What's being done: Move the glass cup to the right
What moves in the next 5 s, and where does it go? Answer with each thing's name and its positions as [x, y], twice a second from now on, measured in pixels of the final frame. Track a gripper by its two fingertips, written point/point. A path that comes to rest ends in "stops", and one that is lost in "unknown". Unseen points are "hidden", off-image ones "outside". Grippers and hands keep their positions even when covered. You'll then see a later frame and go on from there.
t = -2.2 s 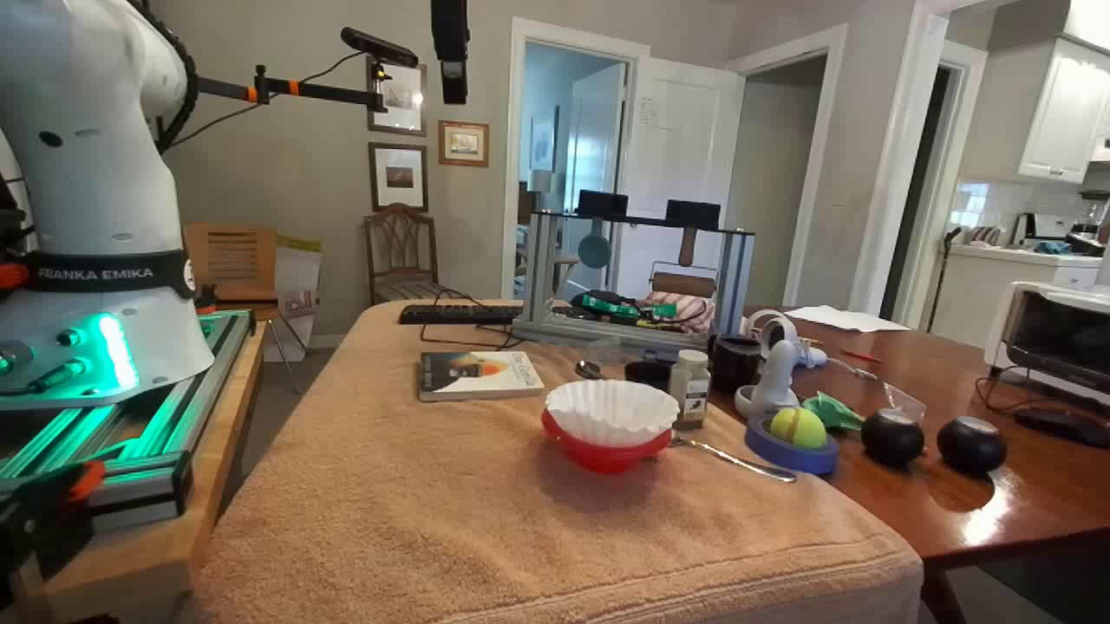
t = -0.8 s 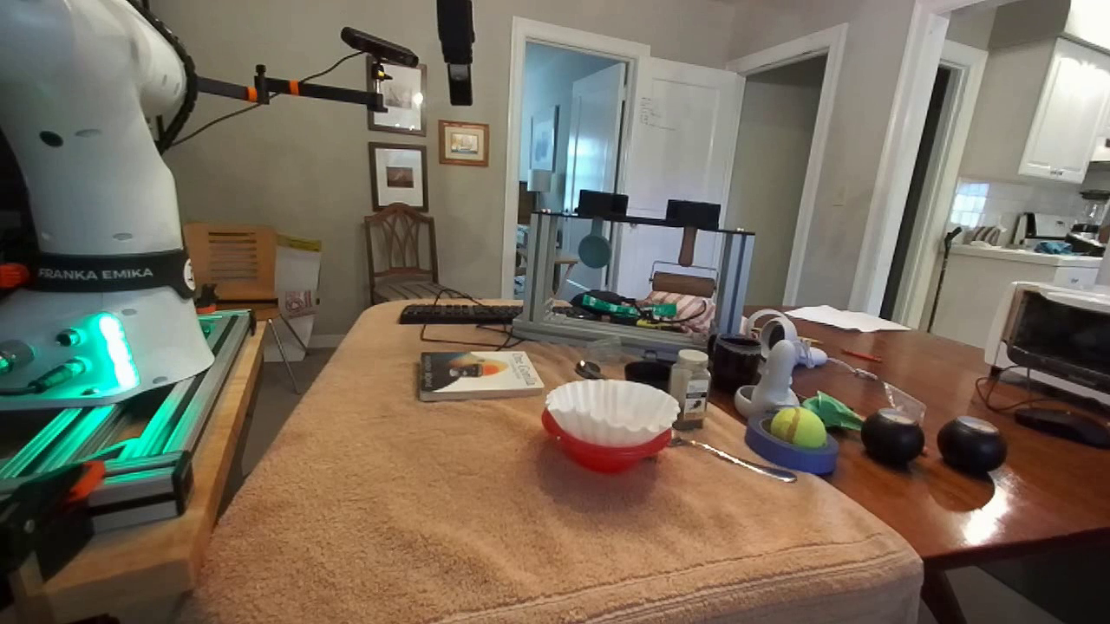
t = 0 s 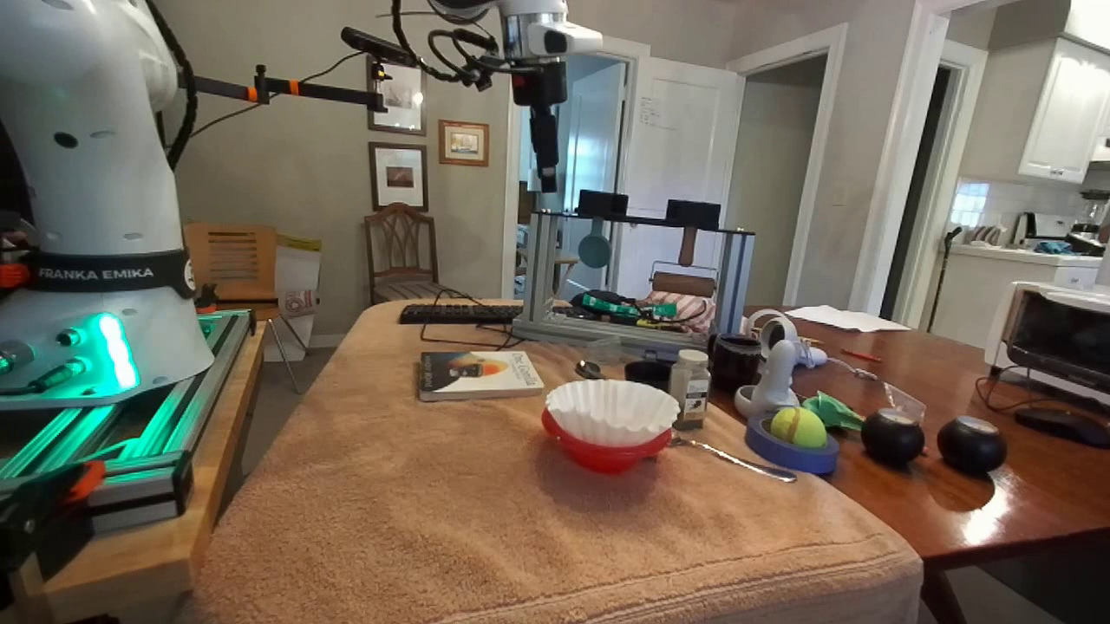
gripper: [547, 191]/[542, 177] [577, 258]/[569, 249] [577, 295]/[577, 279] [592, 308]/[596, 281] [605, 308]/[597, 275] [606, 313]/[595, 281] [607, 321]/[597, 289] [611, 349]/[604, 317] [625, 349]/[619, 319] [622, 365]/[619, 335] [617, 363]/[615, 339]

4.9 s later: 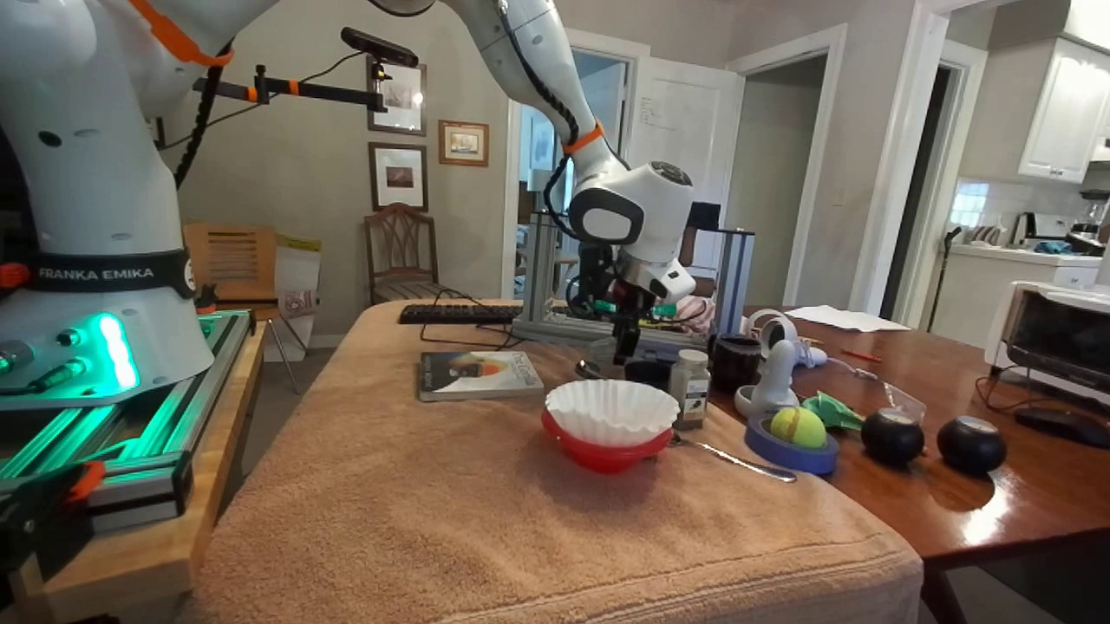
clear glass cup: [607, 354] [607, 354] [601, 333] [597, 311] [630, 310] [674, 308] [703, 334] [732, 359] [766, 386] [805, 415] [807, 424]
gripper: [618, 364]/[616, 337] [616, 361]/[615, 343] [617, 348]/[614, 330] [609, 317]/[606, 297] [645, 322]/[650, 299] [681, 296]/[693, 274] [685, 322]/[698, 302] [718, 332]/[733, 312] [785, 375]/[800, 352] [806, 403]/[823, 381] [810, 419]/[828, 400]

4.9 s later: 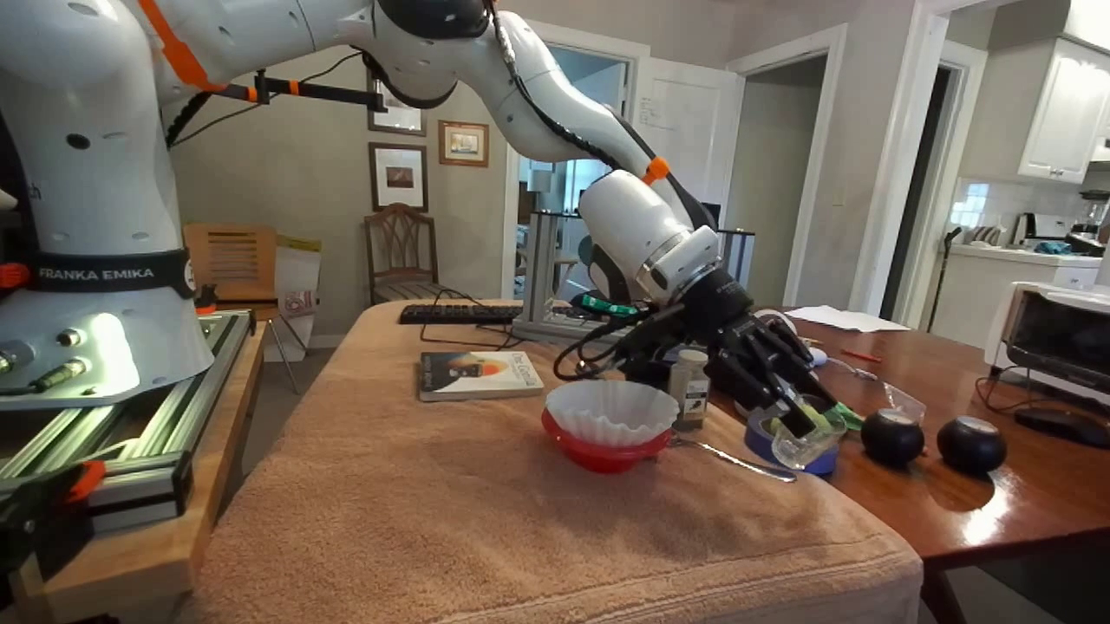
clear glass cup: [805, 439] [812, 386] [813, 385] [797, 412] [784, 430] [772, 436] [752, 457] [736, 481] stops
gripper: [808, 428]/[826, 407] [811, 374]/[827, 360] [816, 367]/[832, 357] [801, 397]/[819, 388] [790, 412]/[811, 403] [777, 421]/[799, 411] [760, 423]/[793, 410] [764, 400]/[804, 383] [814, 295]/[834, 281] [828, 238]/[824, 229] [790, 217]/[775, 213]

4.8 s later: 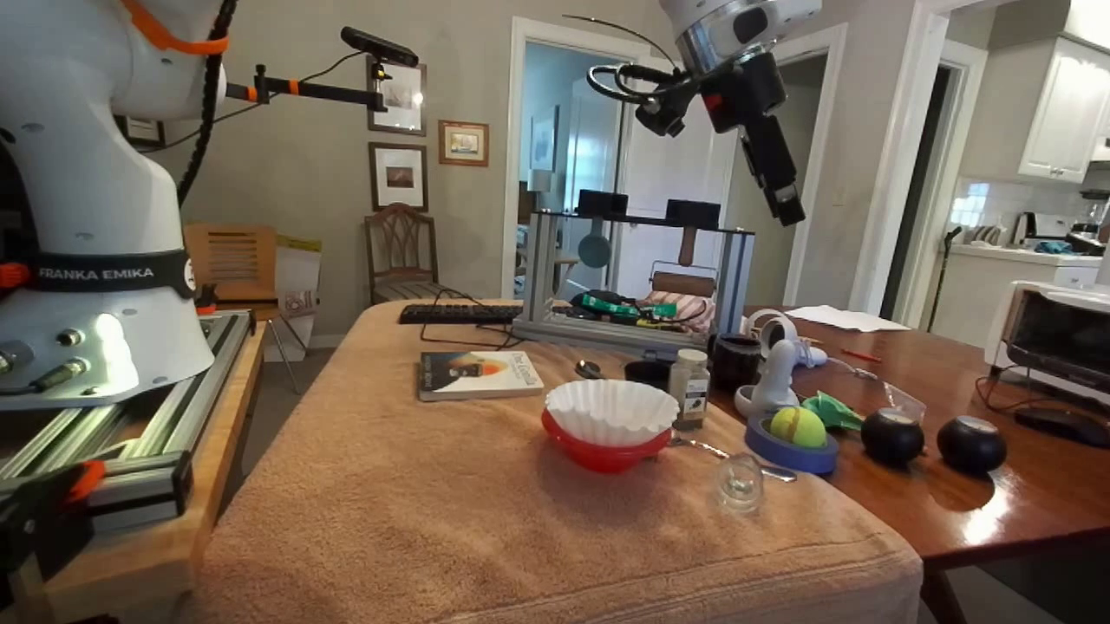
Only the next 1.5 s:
gripper: [798, 224]/[785, 218] [781, 224]/[765, 221] [712, 256]/[684, 250] [676, 288]/[651, 277]

